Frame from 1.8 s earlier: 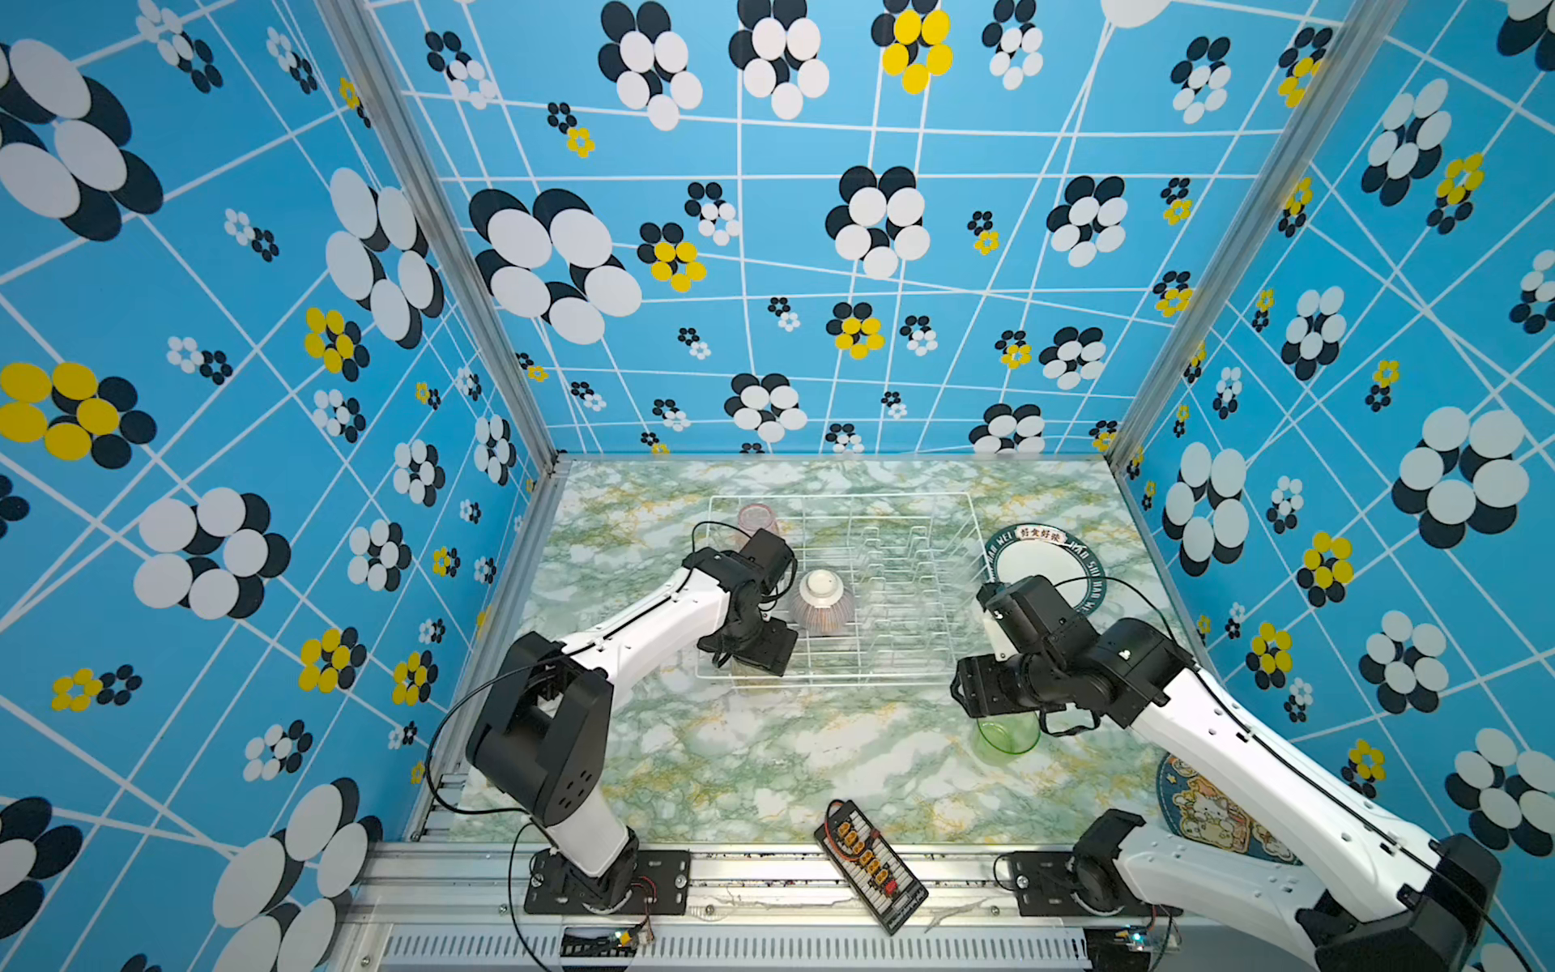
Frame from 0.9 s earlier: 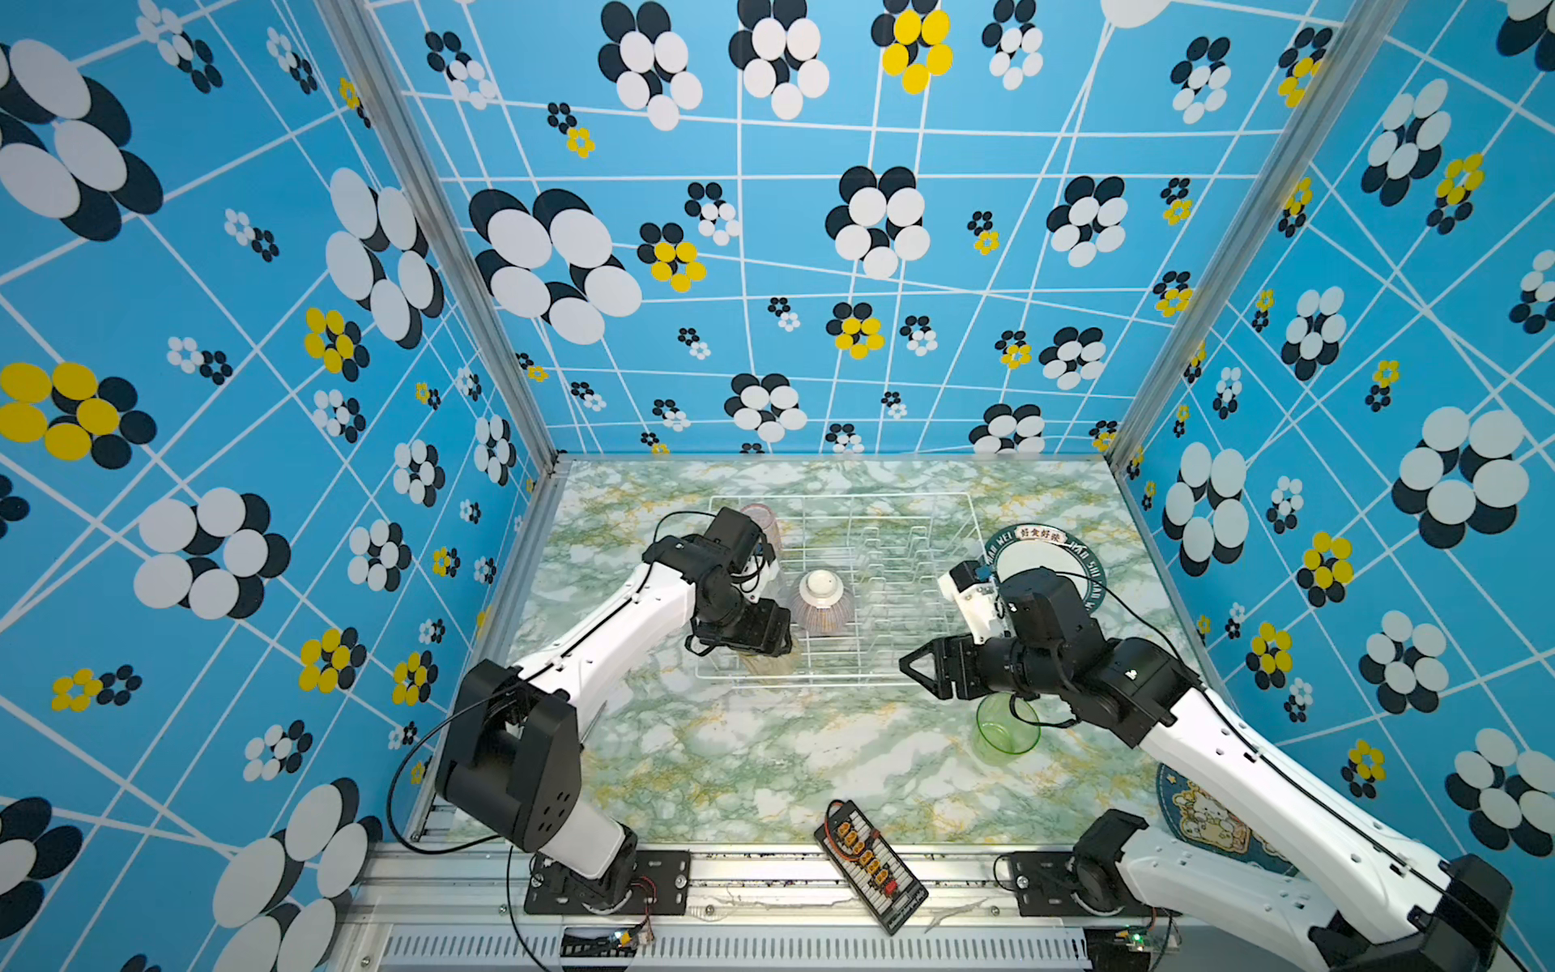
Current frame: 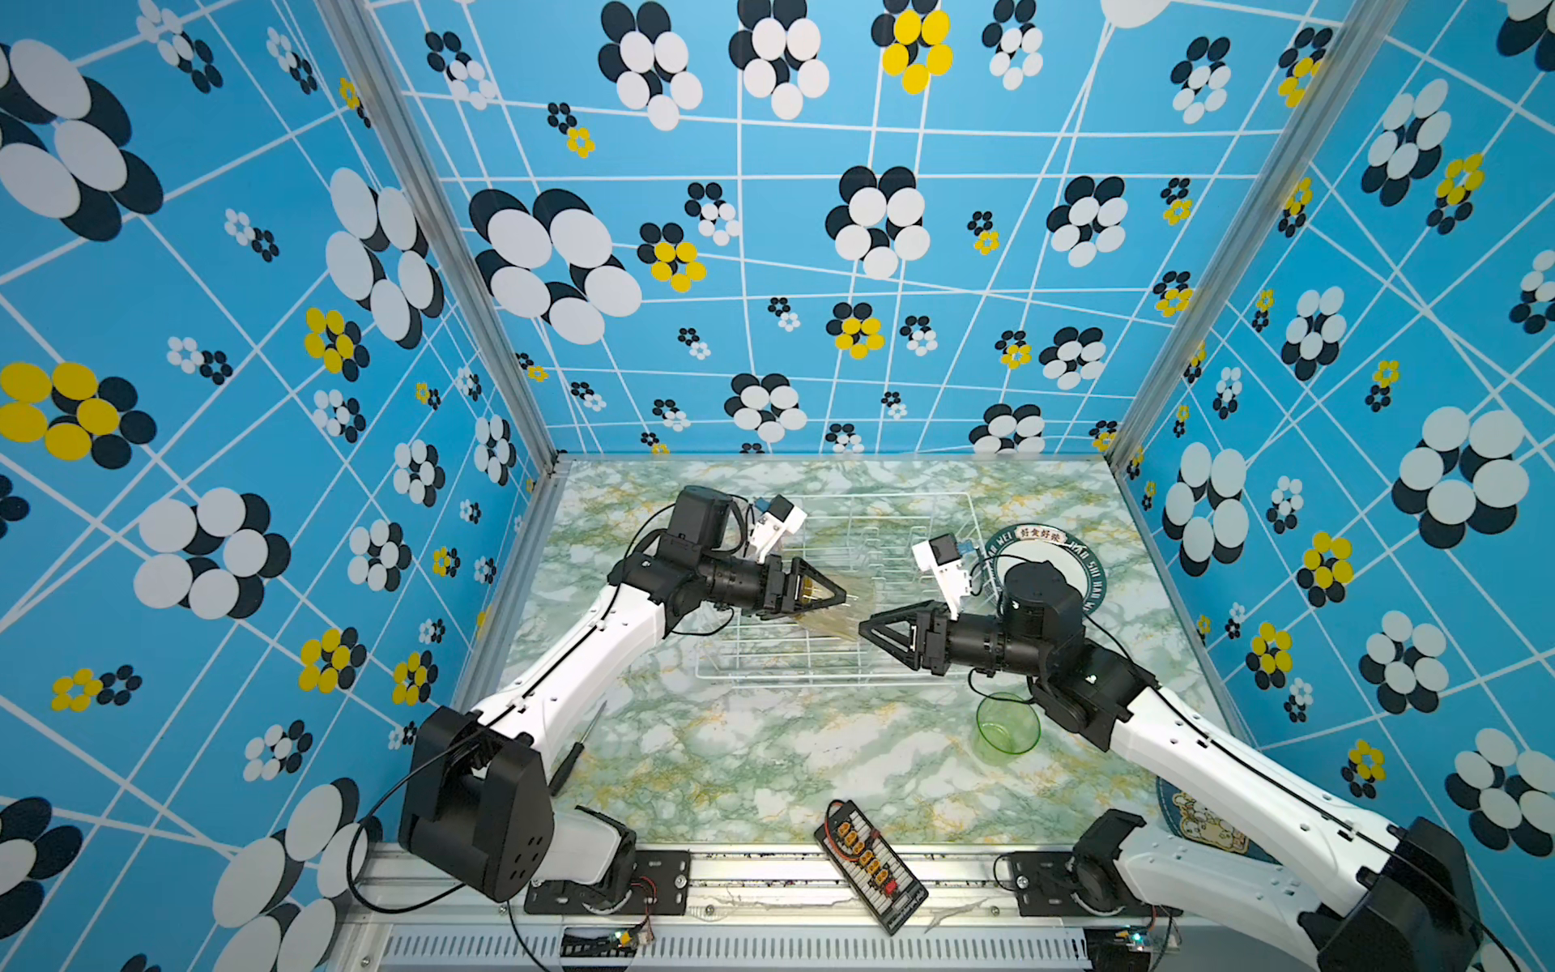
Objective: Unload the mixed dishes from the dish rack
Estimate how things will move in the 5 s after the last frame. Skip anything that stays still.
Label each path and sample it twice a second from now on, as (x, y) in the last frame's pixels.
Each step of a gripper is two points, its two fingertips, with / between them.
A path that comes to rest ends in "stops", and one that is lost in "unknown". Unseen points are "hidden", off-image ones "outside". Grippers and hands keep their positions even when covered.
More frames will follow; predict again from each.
yellow translucent cup: (826, 615) (842, 599) (851, 602) (886, 627) (918, 646) hidden (939, 736) stops
robot's left gripper: (822, 602)/(843, 596) (855, 594)/(866, 585) (859, 596)/(870, 587) (816, 577)/(847, 579) (730, 599)/(789, 613) (722, 601)/(782, 616) (723, 602)/(783, 617) (723, 603)/(783, 618) (723, 604)/(783, 620) (721, 605)/(781, 621) (734, 576)/(786, 590)
robot's right gripper: (860, 628)/(870, 622) (852, 610)/(856, 606) (857, 611)/(859, 609) (890, 626)/(892, 625) (902, 718)/(905, 716) (914, 750)/(918, 748) (911, 762)/(913, 760) (908, 764)/(910, 761) (906, 764)/(913, 757) (900, 746)/(924, 729) (907, 694)/(946, 672)

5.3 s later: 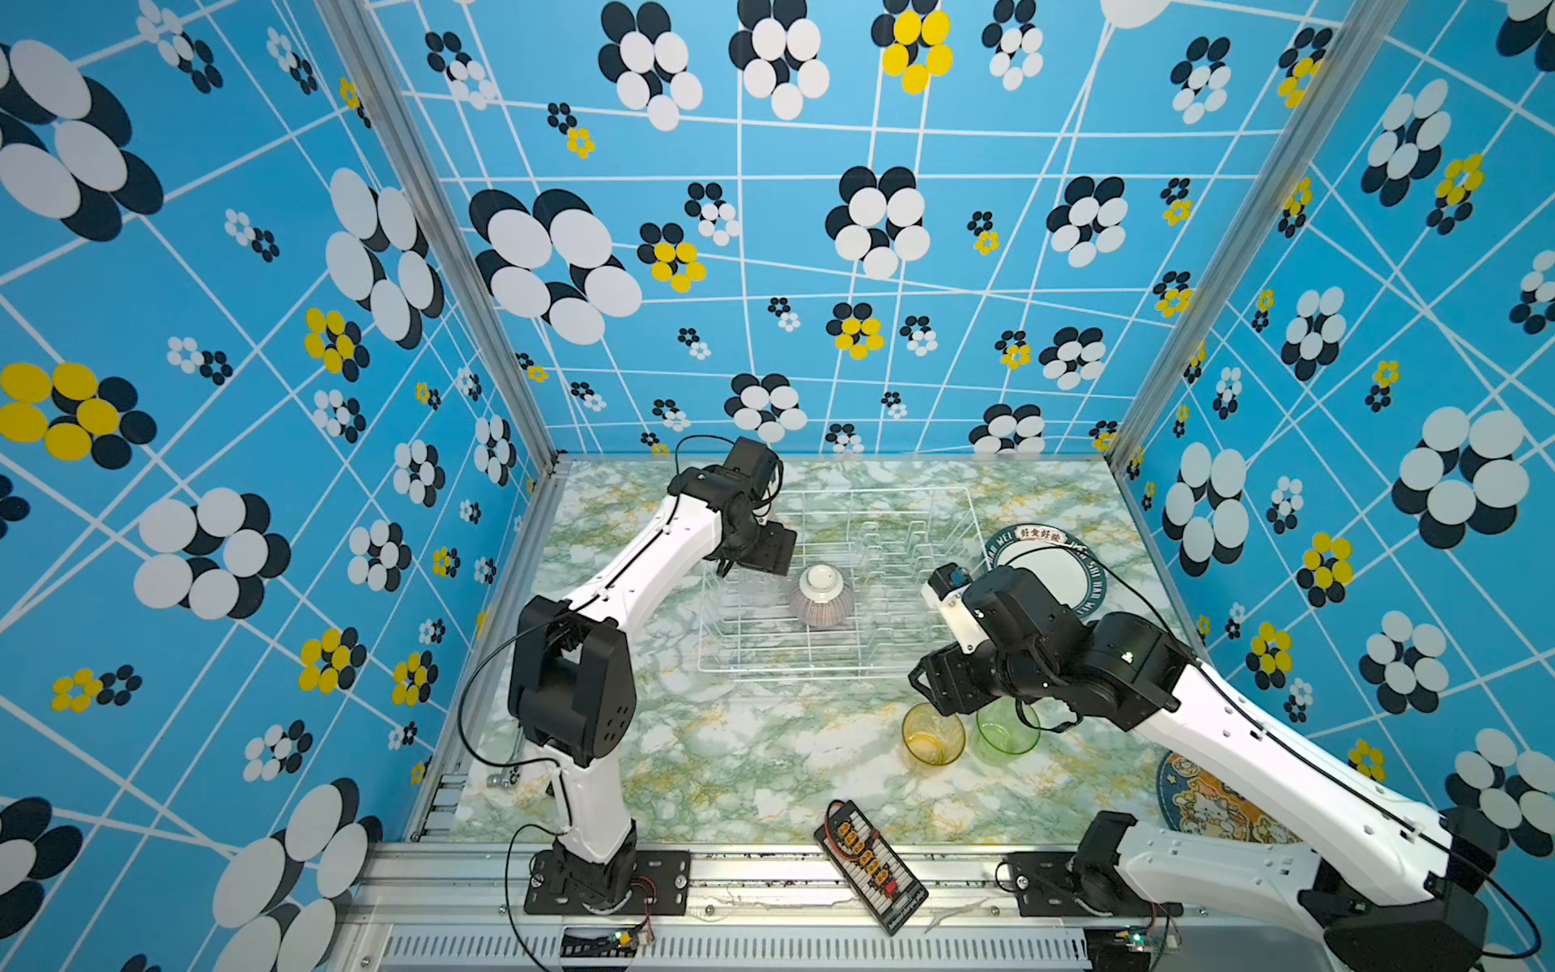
clear cup: (761, 576) (761, 576) (761, 576) (757, 578) (760, 581) (785, 582) (821, 585) (840, 580) (847, 578) (852, 588) (855, 668)
robot's left gripper: (733, 553)/(785, 564) (738, 560)/(786, 570) (739, 563)/(779, 573) (736, 566)/(776, 574) (737, 562)/(777, 567) (762, 567)/(797, 565) (802, 570)/(822, 563) (824, 573)/(837, 566) (829, 571)/(840, 563) (812, 570)/(833, 562) (723, 570)/(774, 570)
robot's right gripper: (912, 679)/(954, 659) (911, 659)/(953, 641) (910, 654)/(952, 637) (904, 653)/(944, 638) (880, 646)/(912, 637) (863, 627)/(879, 622) (861, 607)/(871, 599) (850, 589)/(853, 584) (847, 583)/(848, 582) (853, 591)/(854, 590) (846, 667)/(848, 664)

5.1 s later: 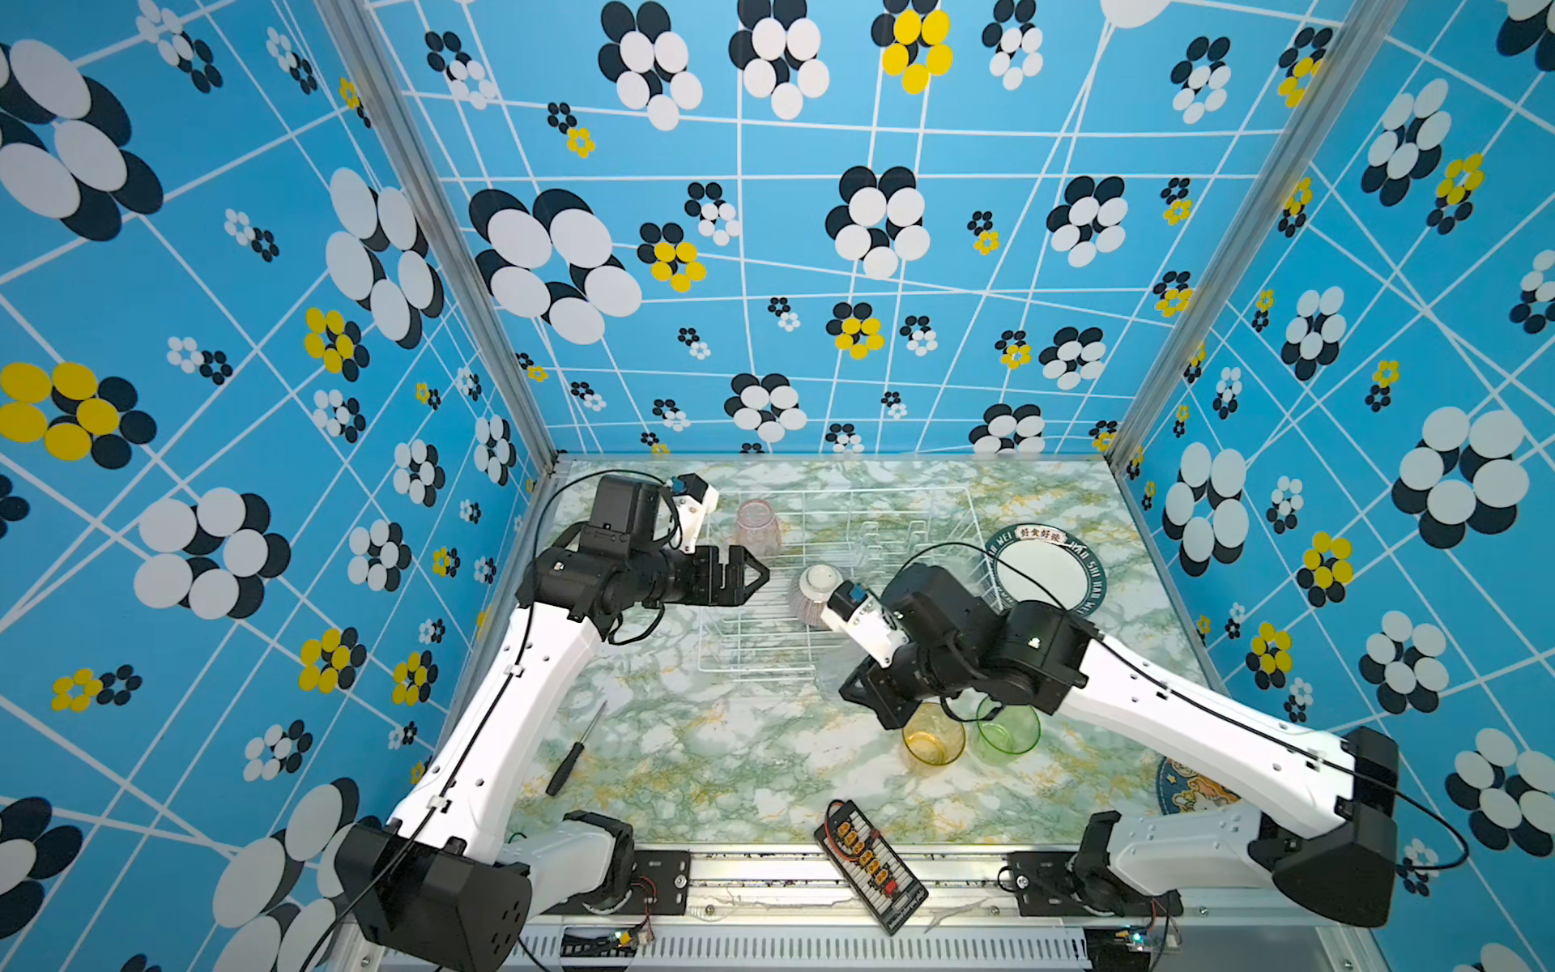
clear cup: (855, 688) hidden hidden hidden hidden hidden (858, 731) stops
robot's left gripper: (714, 575)/(767, 575) (706, 578)/(761, 579) (707, 578)/(761, 579) (706, 583)/(761, 583) (706, 584)/(761, 584) (702, 577)/(760, 581) (717, 535)/(772, 541) (725, 528)/(777, 536) (733, 529)/(779, 538) (736, 529)/(775, 537) (746, 534)/(775, 538)
robot's right gripper: (843, 693)/(846, 690) (841, 758)/(843, 754) (841, 762)/(843, 758) (845, 762)/(847, 758) (839, 766)/(849, 749) (833, 734)/(860, 698) (892, 659)/(937, 632) (896, 641)/(942, 619) (901, 640)/(946, 620) (901, 640)/(946, 623) (882, 639)/(922, 623)

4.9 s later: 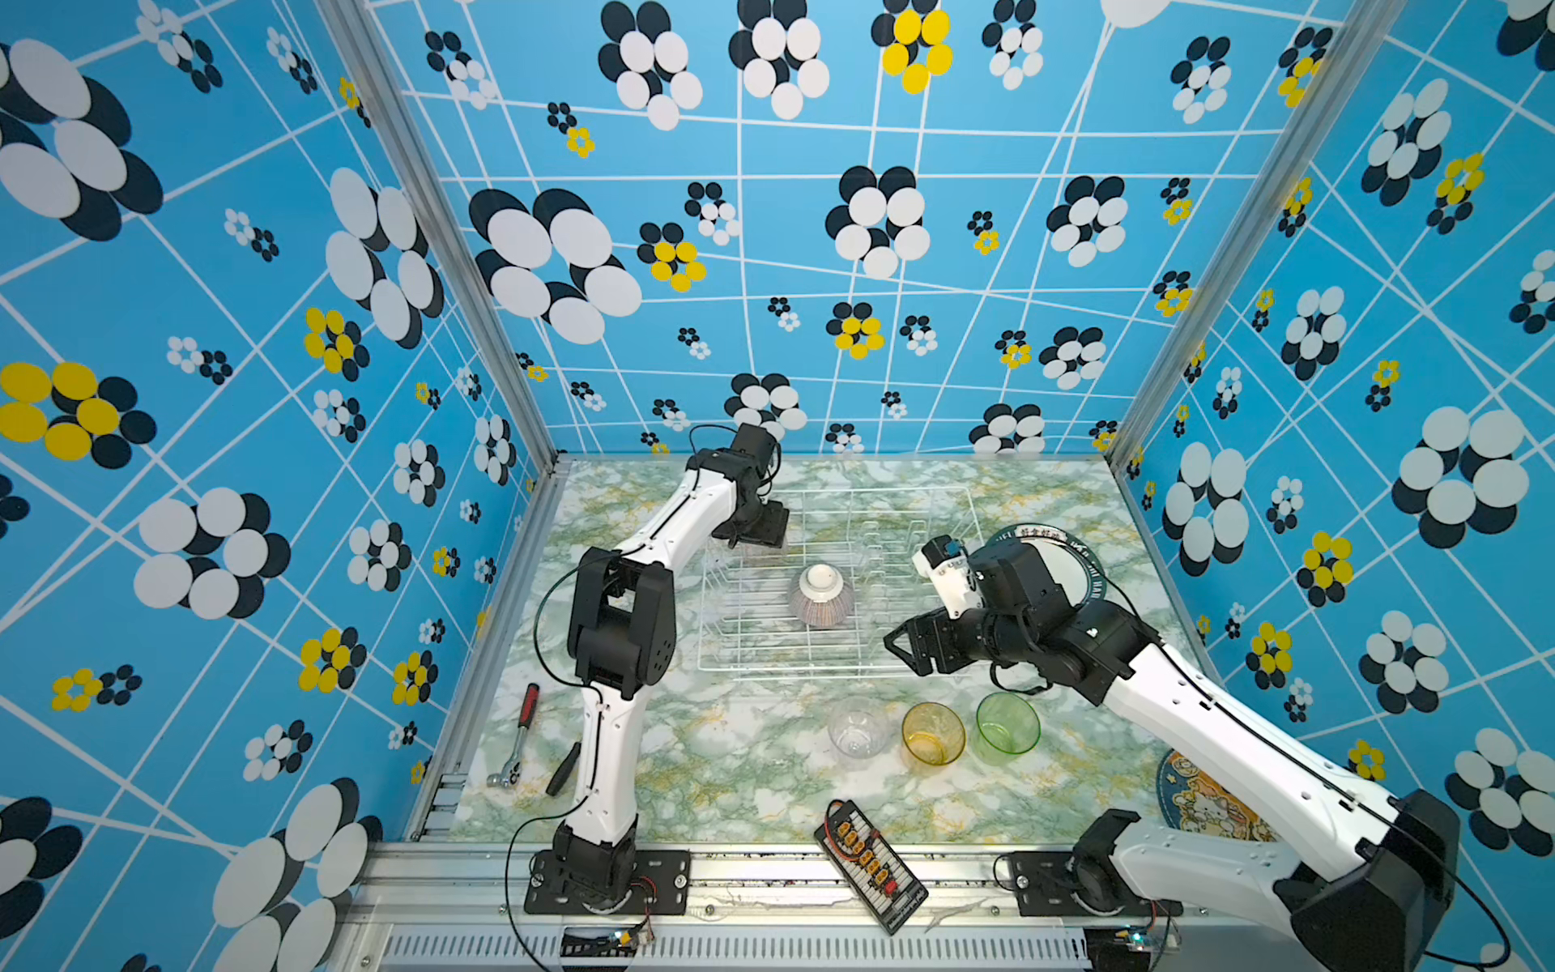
pink translucent cup: (758, 527) (763, 530) (761, 530) (763, 530) (763, 530) (776, 543) (793, 560) (812, 571) (828, 565) (844, 559) (850, 560)
robot's left gripper: (740, 534)/(778, 540) (741, 533)/(774, 538) (734, 521)/(782, 528) (744, 522)/(790, 529) (749, 522)/(787, 529) (746, 532)/(785, 537) (739, 525)/(778, 524) (792, 553)/(813, 544) (823, 558)/(839, 548) (833, 550)/(846, 541) (831, 555)/(852, 545)
robot's right gripper: (887, 642)/(928, 626) (875, 636)/(913, 622) (875, 630)/(913, 617) (883, 622)/(922, 610) (888, 616)/(926, 607) (881, 611)/(917, 604) (859, 611)/(878, 609) (845, 599)/(852, 595) (841, 582)/(846, 576) stops

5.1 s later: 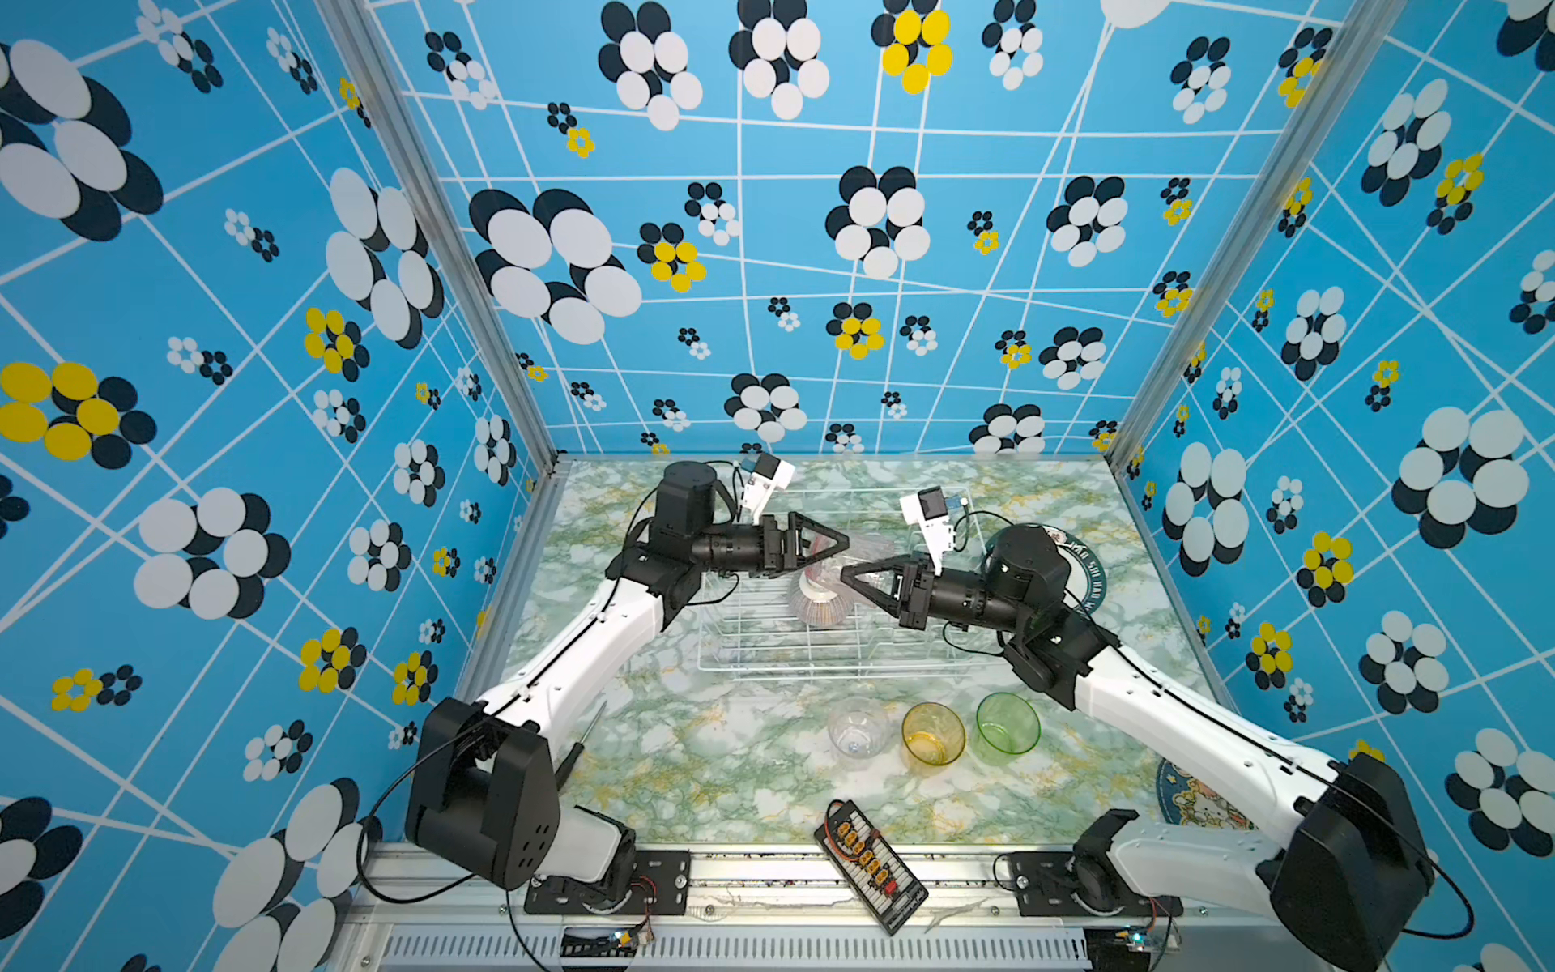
pink translucent cup: (850, 561) (777, 659) hidden hidden hidden hidden hidden hidden (790, 724) stops
robot's left gripper: (825, 551)/(846, 542) (707, 544)/(759, 542) (680, 561)/(738, 558) (675, 565)/(731, 561) (676, 566)/(732, 562) (680, 568)/(734, 563) (680, 569)/(735, 564) (678, 569)/(726, 566) (734, 585)/(785, 597) (785, 563)/(828, 578) (797, 566)/(836, 580)
robot's right gripper: (842, 574)/(842, 574) (782, 676)/(783, 673) (767, 770)/(768, 767) (780, 775)/(780, 772) (785, 770)/(785, 767) (784, 766)/(785, 761) (783, 768)/(789, 739) (783, 742)/(793, 705) (872, 639)/(910, 608) (917, 624)/(965, 604) (922, 620)/(970, 602)

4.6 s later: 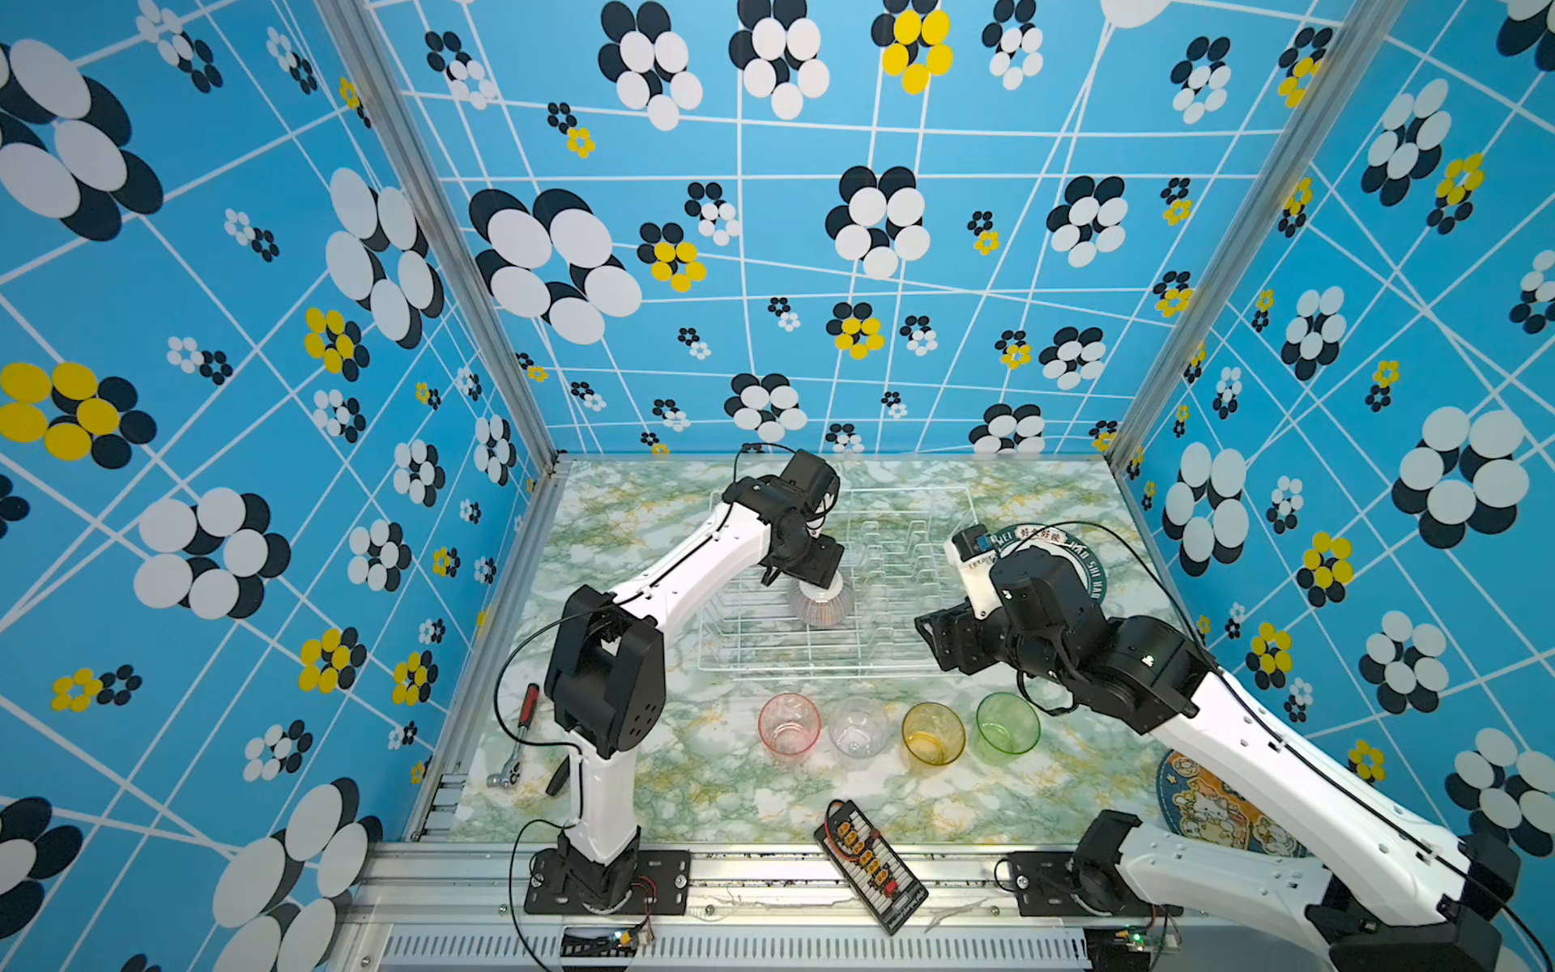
striped ceramic bowl: (824, 598) (824, 598) (824, 598) (824, 598) (819, 597) (805, 601) (795, 606) (801, 596) (818, 585) (836, 576) (848, 576)
robot's left gripper: (789, 561)/(831, 576) (798, 566)/(837, 581) (804, 578)/(842, 593) (807, 578)/(837, 590) (807, 577)/(833, 587) (791, 582)/(817, 591) (772, 586)/(798, 589) (773, 584)/(796, 581) (791, 576)/(808, 570) (806, 568)/(819, 560) (821, 568)/(833, 560)
robot's right gripper: (918, 622)/(966, 603) (924, 621)/(972, 604) (925, 618)/(974, 601) (925, 620)/(973, 604) (921, 622)/(969, 607) (900, 627)/(943, 614) (866, 631)/(896, 627) (843, 624)/(858, 627) (847, 600)/(858, 603) (847, 584)/(855, 587) (844, 571)/(849, 574)

